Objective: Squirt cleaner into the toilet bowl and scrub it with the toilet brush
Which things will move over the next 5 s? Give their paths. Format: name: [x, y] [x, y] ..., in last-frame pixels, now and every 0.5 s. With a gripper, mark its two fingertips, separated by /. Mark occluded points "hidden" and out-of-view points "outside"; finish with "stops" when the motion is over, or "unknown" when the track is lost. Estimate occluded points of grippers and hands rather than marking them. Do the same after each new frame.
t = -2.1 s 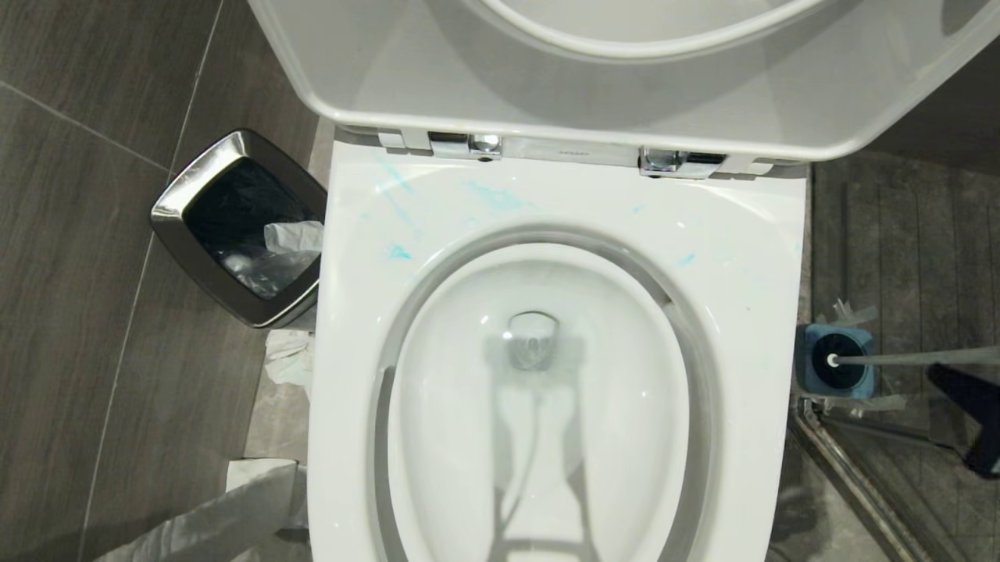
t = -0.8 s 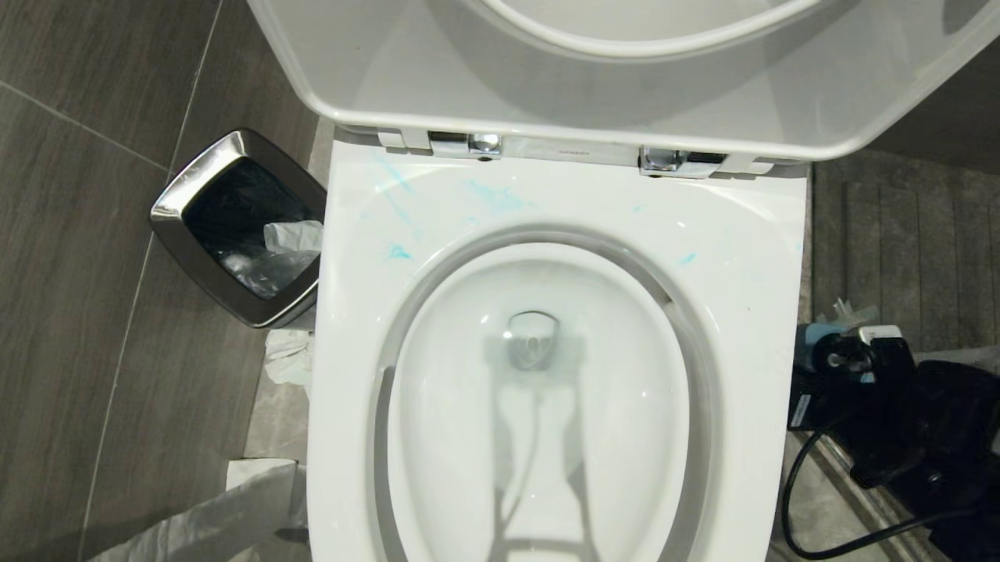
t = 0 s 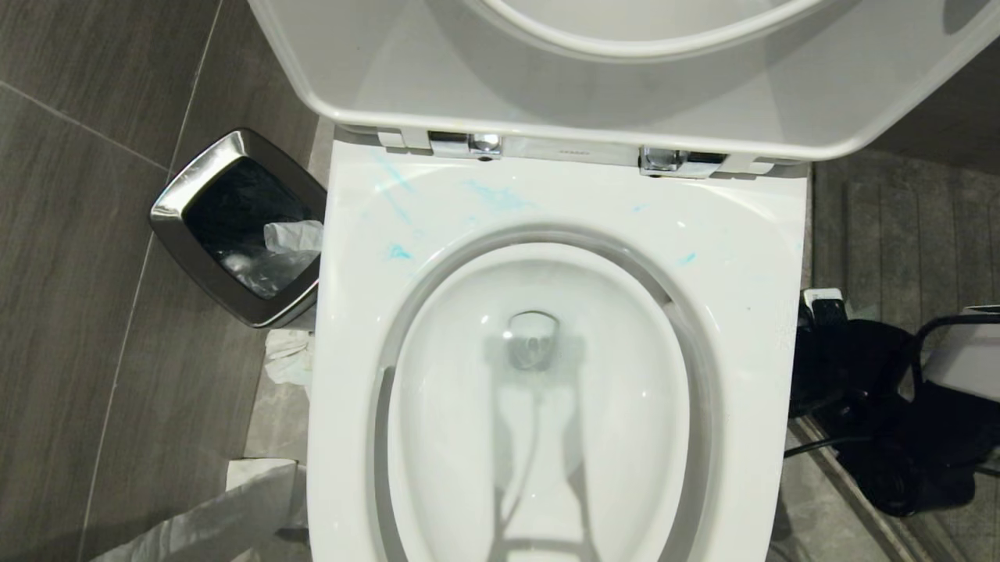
black robot gripper: [742, 343]/[791, 311] [732, 320]/[780, 286] [721, 300]/[770, 268] [715, 286]/[763, 254] [710, 279]/[758, 247] [706, 274]/[753, 243] [701, 267]/[745, 239] [700, 263]/[736, 239] [698, 258]/[730, 237] [703, 246]/[735, 225] [728, 209]/[762, 189]

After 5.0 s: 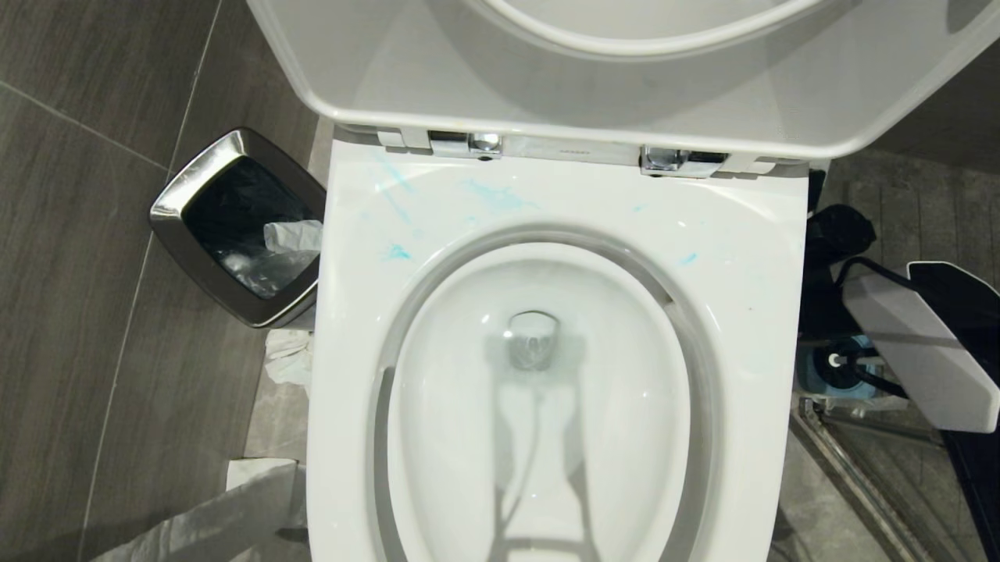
white cleaner bottle with orange cap: hidden hidden hidden [948, 124] [989, 204] [994, 255] [995, 267] [995, 274] [995, 273] [992, 276] [968, 265]
black robot gripper: [728, 209]/[762, 189] [792, 163]/[829, 142] [872, 119]/[912, 97] [942, 83]/[984, 75] outside outside outside outside outside outside outside

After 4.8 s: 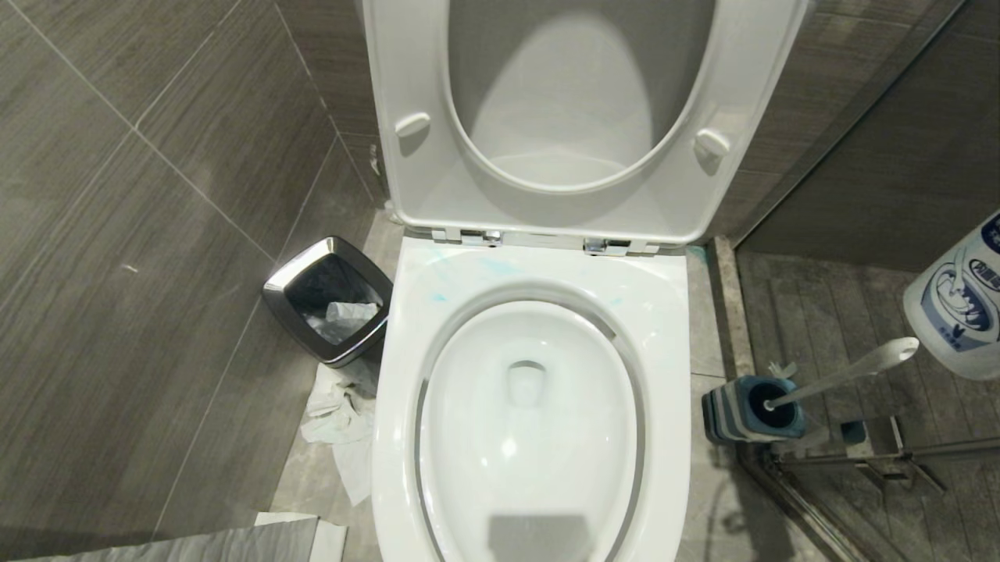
white cleaner bottle with orange cap: [987, 281] [938, 242] [844, 199] [774, 199] [745, 198] [725, 195] [736, 197] [775, 179] [792, 136] [773, 106] [766, 93]
black robot gripper: outside [878, 203]/[939, 148] [763, 214]/[806, 147] [707, 208]/[754, 162] [700, 210]/[733, 160] [702, 216]/[715, 153] [716, 226]/[707, 154] [738, 225]/[705, 148] [732, 207]/[680, 134] [712, 192]/[653, 120] [706, 183]/[645, 112]

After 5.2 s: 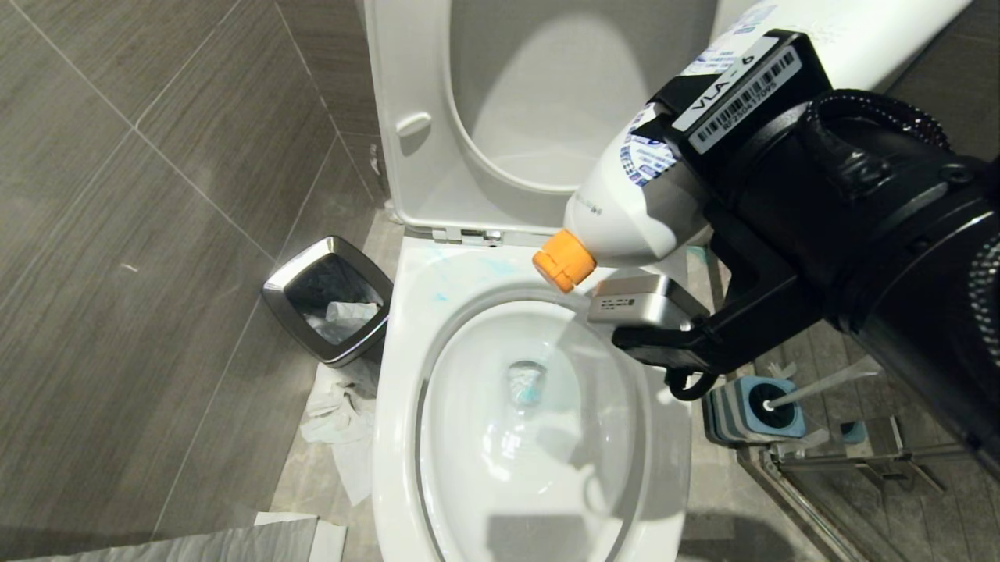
white cleaner bottle with orange cap: [766, 91] [771, 91] [787, 93] [818, 103] [855, 146] [930, 78] hidden hidden hidden hidden hidden
black robot gripper: [706, 181]/[645, 109] [711, 182]/[650, 110] [722, 184]/[663, 108] [747, 182]/[704, 96] [812, 191]/[801, 98] [897, 133]/[897, 39] outside outside outside outside outside

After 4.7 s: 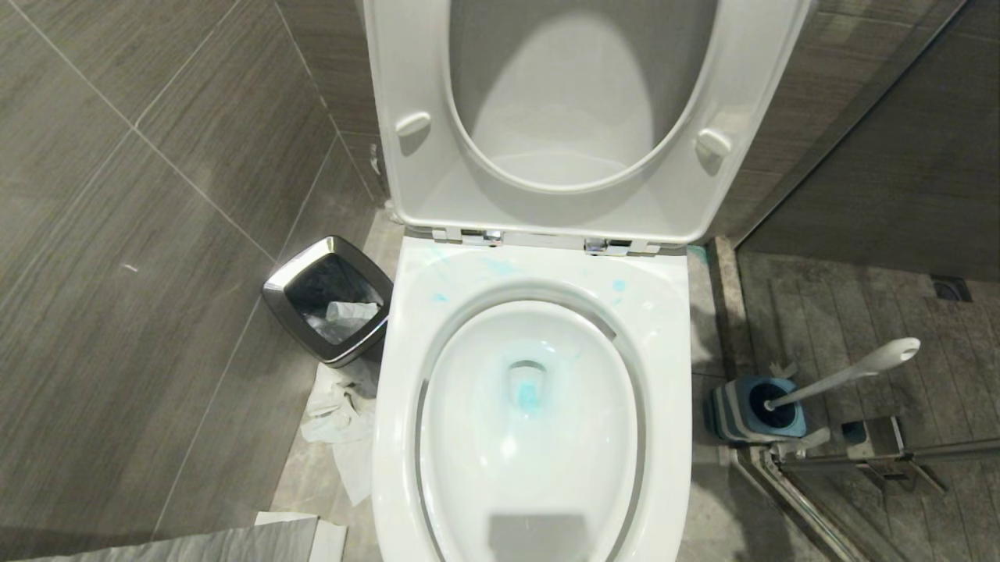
white cleaner bottle with orange cap: hidden hidden hidden hidden hidden [956, 128] [939, 137] [911, 152] [867, 177] [822, 203] [783, 227]
black robot gripper: outside outside [966, 31]/[998, 0] [955, 46]/[996, 15] [938, 70]/[991, 41] [921, 95]/[986, 66] [897, 115]/[961, 79] [869, 133]/[925, 89] [827, 167]/[881, 130] [785, 200]/[836, 172] [750, 231]/[797, 209]

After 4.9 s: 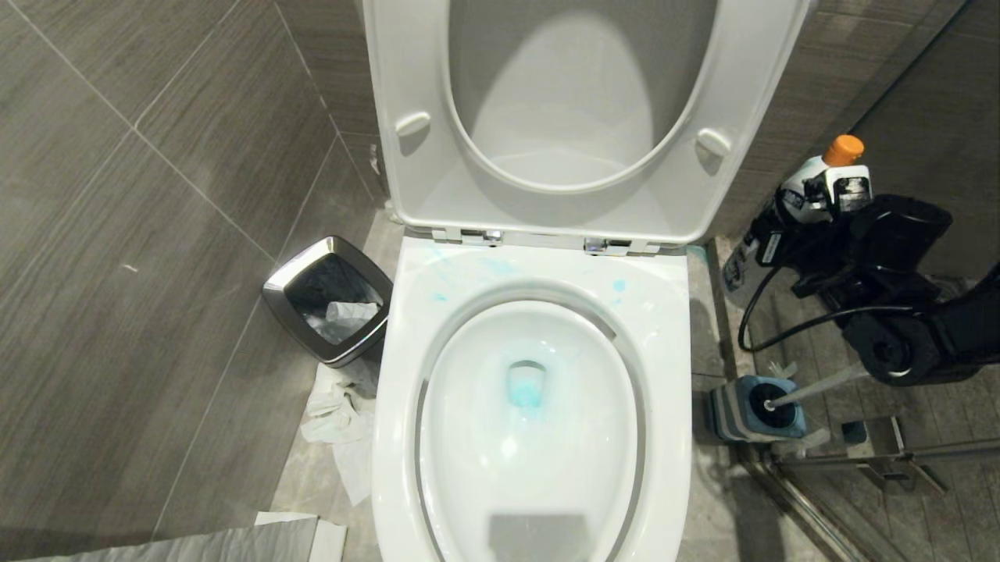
white cleaner bottle with orange cap: [789, 222] [765, 242] [741, 262] [734, 249] [725, 245] hidden hidden hidden hidden hidden hidden
black robot gripper: [755, 225]/[803, 203] [736, 247]/[780, 226] [717, 269]/[756, 250] [712, 259]/[751, 239] [702, 254]/[741, 234] [691, 266]/[729, 245] [679, 277]/[717, 256] [677, 284]/[720, 260] [679, 289]/[731, 259] [727, 289]/[783, 265] [792, 287]/[850, 273]

